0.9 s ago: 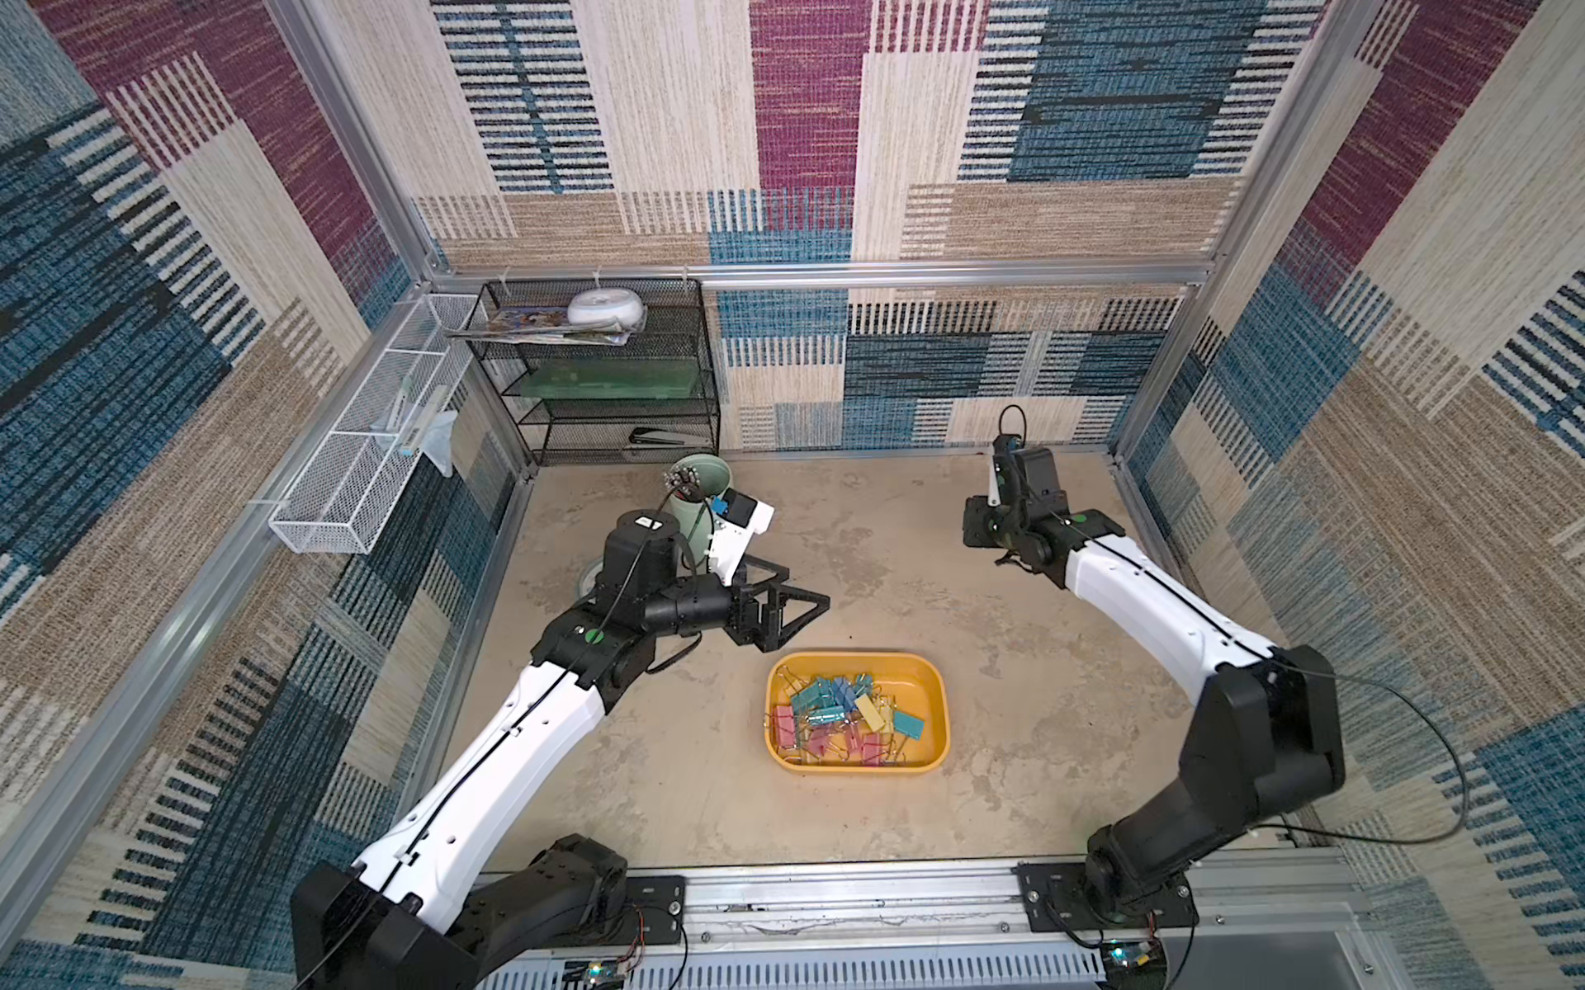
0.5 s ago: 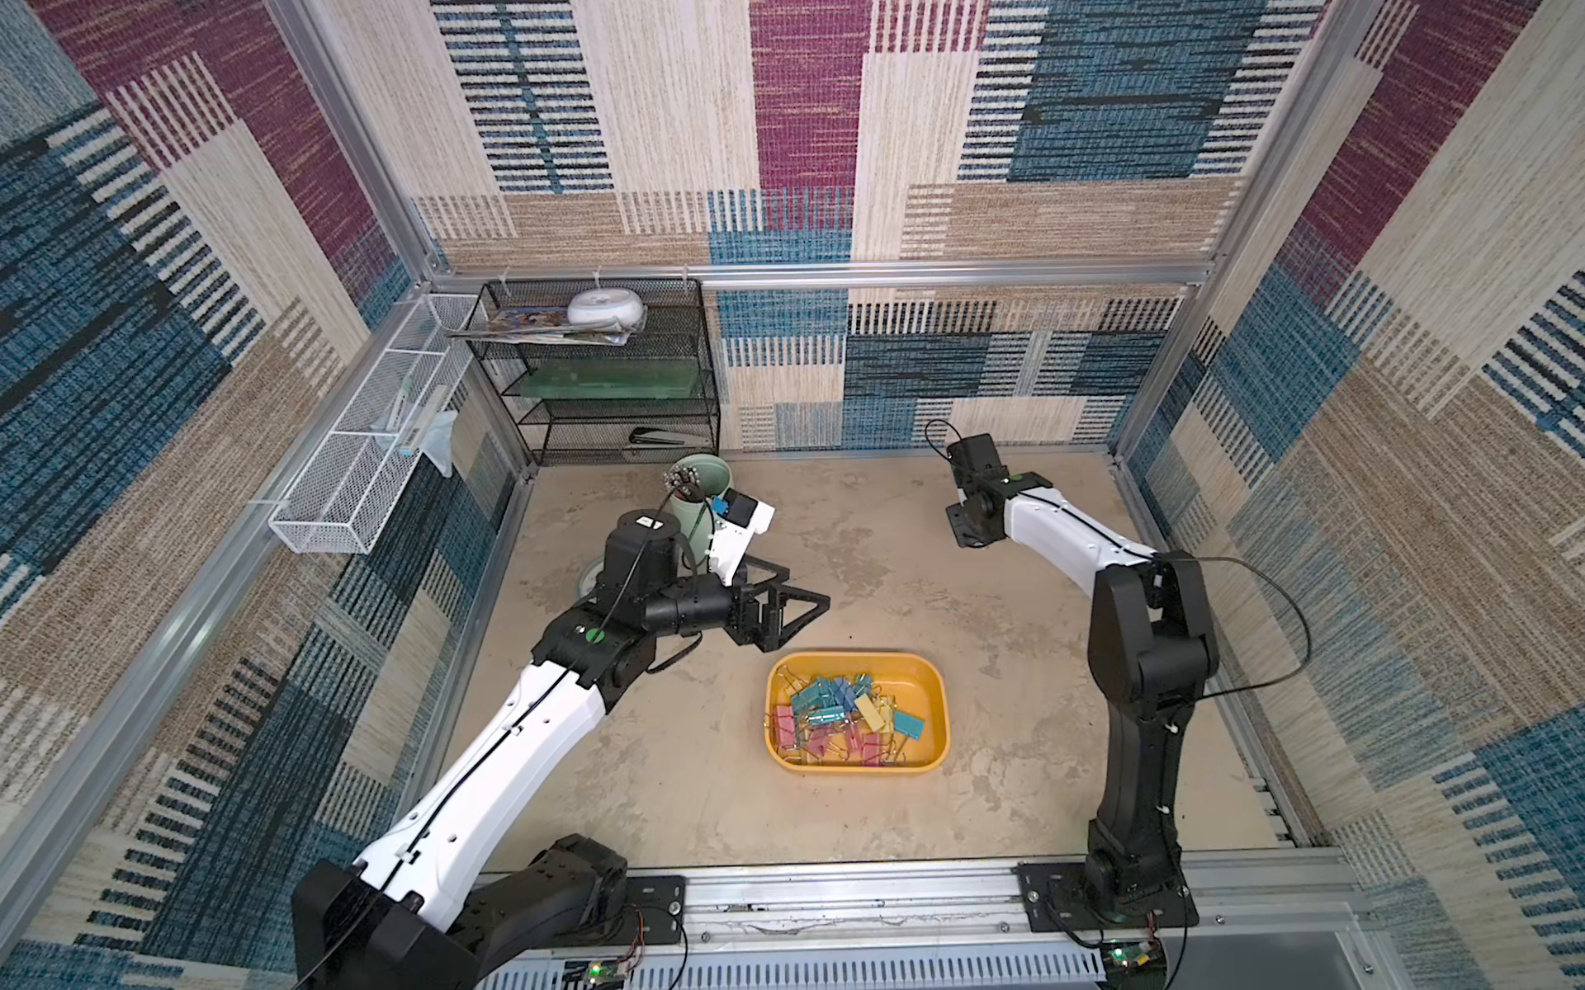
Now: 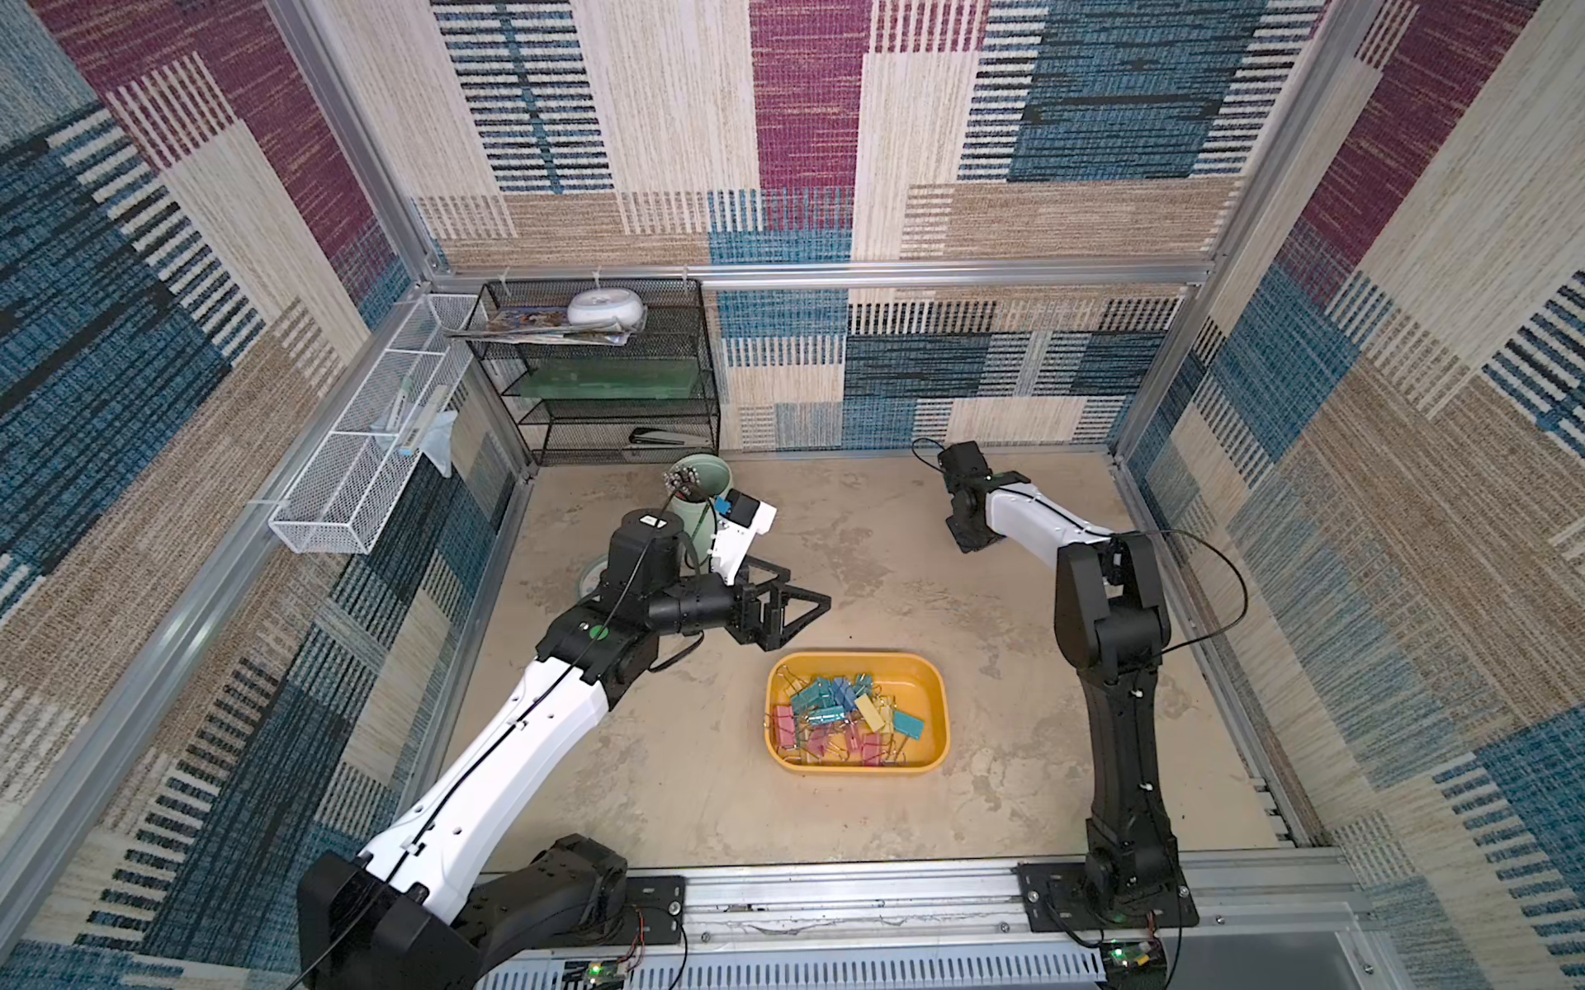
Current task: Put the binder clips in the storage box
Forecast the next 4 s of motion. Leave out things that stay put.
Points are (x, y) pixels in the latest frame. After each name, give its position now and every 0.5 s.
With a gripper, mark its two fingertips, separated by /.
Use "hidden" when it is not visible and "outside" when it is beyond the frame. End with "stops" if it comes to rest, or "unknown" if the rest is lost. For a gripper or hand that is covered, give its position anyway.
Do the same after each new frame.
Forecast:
blue binder clip: hidden hidden (941, 594) (923, 655) (914, 691) stops
robot's left gripper: (790, 575)/(829, 603) (789, 575)/(828, 603) (789, 574)/(828, 604) (791, 576)/(829, 609) (792, 577)/(830, 609) (704, 602)/(769, 622) (591, 630)/(661, 631) (598, 610)/(660, 607) (603, 596)/(665, 594)
robot's right gripper: (984, 533)/(996, 527) (1001, 525)/(1003, 524) (980, 564)/(982, 564) (934, 679)/(936, 678) (919, 686)/(930, 685) (971, 599)/(1020, 602) (1066, 605)/(1129, 624) (1048, 584)/(1114, 596) (1046, 580)/(1112, 591)

